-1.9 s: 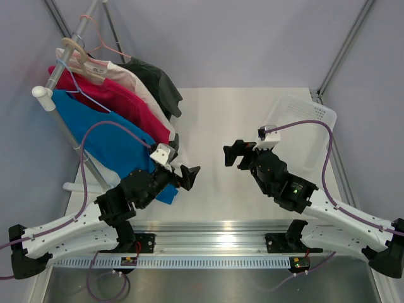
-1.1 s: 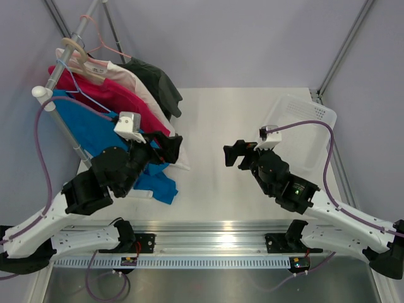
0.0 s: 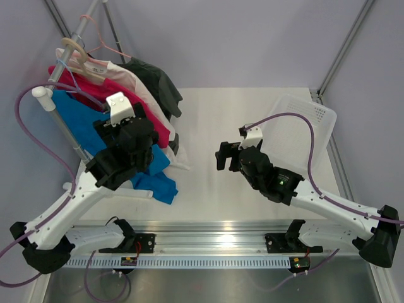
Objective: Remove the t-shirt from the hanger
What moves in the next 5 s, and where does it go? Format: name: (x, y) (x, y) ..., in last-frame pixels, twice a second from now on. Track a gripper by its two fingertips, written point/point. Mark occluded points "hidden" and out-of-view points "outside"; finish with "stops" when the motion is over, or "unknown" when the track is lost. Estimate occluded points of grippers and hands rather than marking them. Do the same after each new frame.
blue t-shirt: (115, 145) (115, 145) (115, 145) (119, 143) (119, 143) (119, 147) (124, 152) (129, 160) (132, 160) (138, 162) (158, 174)
light blue wire hanger: (90, 105) (90, 105) (91, 105) (95, 101) (92, 98) (85, 105) (99, 115) (112, 125) (123, 130) (144, 142) (175, 161)
robot's left gripper: (106, 125)/(131, 114) (104, 118)/(122, 108) (100, 114)/(115, 106) (104, 112)/(105, 111) (97, 107)/(98, 107) (90, 114)/(91, 114) (110, 129)/(110, 129) (117, 139)/(117, 139) (125, 142)/(126, 142) (147, 155)/(147, 155) (171, 176)/(172, 176)
robot's right gripper: (217, 153)/(239, 150) (216, 154)/(239, 150) (216, 153)/(238, 150) (215, 153)/(238, 150) (216, 153)/(238, 150) (216, 154)/(238, 150) (214, 154)/(237, 150) (215, 153)/(238, 149) (215, 153)/(238, 149) (215, 154)/(237, 150) (212, 165)/(232, 154)

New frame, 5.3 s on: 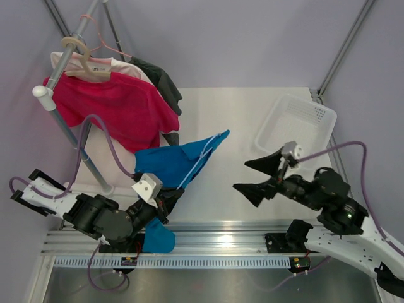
blue t-shirt: (169, 181) (180, 188) (185, 195) (190, 199) (211, 202) (226, 204) (229, 201) (233, 196) (243, 200) (242, 202) (232, 200)
light blue wire hanger: (192, 172) (204, 188) (209, 199) (213, 207) (231, 199) (245, 194) (252, 189) (260, 180) (252, 163) (231, 128) (236, 119)
robot's left gripper: (183, 188)/(184, 189) (190, 204)/(190, 205) (196, 210)/(196, 210) (201, 217)/(201, 218) (187, 194)/(197, 224) (153, 178)/(162, 201) (176, 192)/(182, 200) (148, 170)/(148, 170) (178, 178)/(178, 178) (203, 173)/(204, 173) (197, 149)/(197, 149)
robot's right gripper: (233, 184)/(244, 163) (227, 197)/(229, 174) (229, 209)/(227, 184) (216, 194)/(216, 188) (228, 182)/(228, 182) (241, 176)/(241, 176) (245, 176)/(245, 176) (271, 163)/(271, 163) (272, 146)/(272, 146) (230, 113)/(230, 113) (241, 77)/(241, 77)

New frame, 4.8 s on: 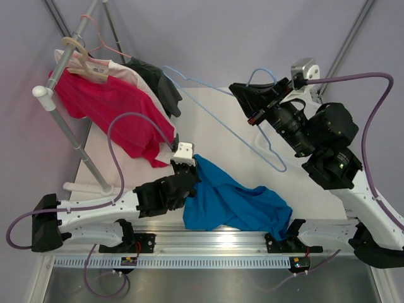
light blue wire hanger: (231, 114) (242, 124) (266, 166) (255, 189) (239, 193) (229, 195) (222, 193) (201, 191) (167, 193) (140, 185) (125, 167)
robot's left gripper: (196, 158)/(196, 158) (189, 142)/(209, 145) (190, 157)/(208, 173) (201, 172)/(209, 197) (218, 189)/(220, 200) (222, 194)/(223, 197) (219, 193)/(219, 193) (203, 191)/(203, 191) (168, 188)/(168, 188) (134, 183)/(134, 183) (123, 163)/(123, 163)
robot's right gripper: (233, 84)/(233, 84) (247, 95)/(247, 95) (269, 142)/(269, 142) (239, 177)/(239, 177) (223, 178)/(223, 178) (219, 179)/(219, 179) (217, 180)/(217, 177) (221, 175)/(231, 155) (272, 162)/(284, 148) (287, 163)/(299, 151) (283, 161)/(297, 150)

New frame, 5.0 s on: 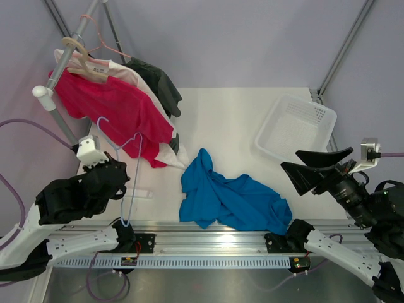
blue t-shirt: (231, 198) (231, 198) (231, 198) (231, 198) (231, 198) (231, 198) (231, 198) (231, 198) (231, 198) (231, 198) (225, 191)
light blue wire hanger: (124, 167) (111, 164) (117, 145) (100, 116) (83, 105) (80, 106) (84, 106) (85, 109) (90, 107) (89, 107) (87, 105)
robot's left gripper: (123, 163)/(123, 163) (111, 164)/(111, 164) (111, 139)/(112, 139) (100, 116)/(100, 116) (85, 105)/(85, 105) (78, 107)/(78, 107) (81, 111)/(92, 105) (76, 125)/(104, 112) (129, 137)/(153, 140) (174, 149)/(190, 163) (184, 156)/(199, 170)
robot's right gripper: (283, 161)/(297, 150) (275, 159)/(292, 148) (263, 156)/(281, 147) (253, 156)/(271, 144) (252, 158)/(270, 145) (253, 159)/(271, 146) (259, 162)/(277, 148) (250, 165)/(269, 153) (232, 171)/(253, 164) (216, 196)/(233, 190) (210, 189)/(212, 188)

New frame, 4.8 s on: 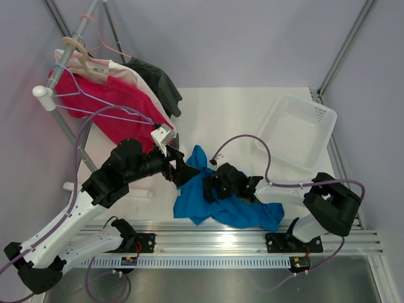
blue t-shirt: (225, 196) (227, 180) (252, 123) (294, 102) (303, 118) (298, 125) (293, 131) (289, 134) stops
robot's left gripper: (185, 155)/(199, 170) (181, 156)/(196, 169) (189, 165)/(203, 173) (192, 171)/(206, 180) (191, 172)/(205, 181) (190, 171)/(203, 181) (190, 172)/(204, 182) (189, 173)/(203, 181) (188, 172)/(202, 181) (188, 167)/(205, 176) (185, 156)/(202, 169)
robot's right gripper: (205, 196)/(221, 188) (222, 173)/(222, 173) (268, 97)/(268, 97) (307, 66)/(307, 66) (321, 81)/(321, 81) (302, 100)/(302, 100) (315, 122)/(315, 122) (295, 128)/(299, 130) (292, 114)/(311, 125) (251, 121)/(272, 125) (261, 153)/(279, 153)

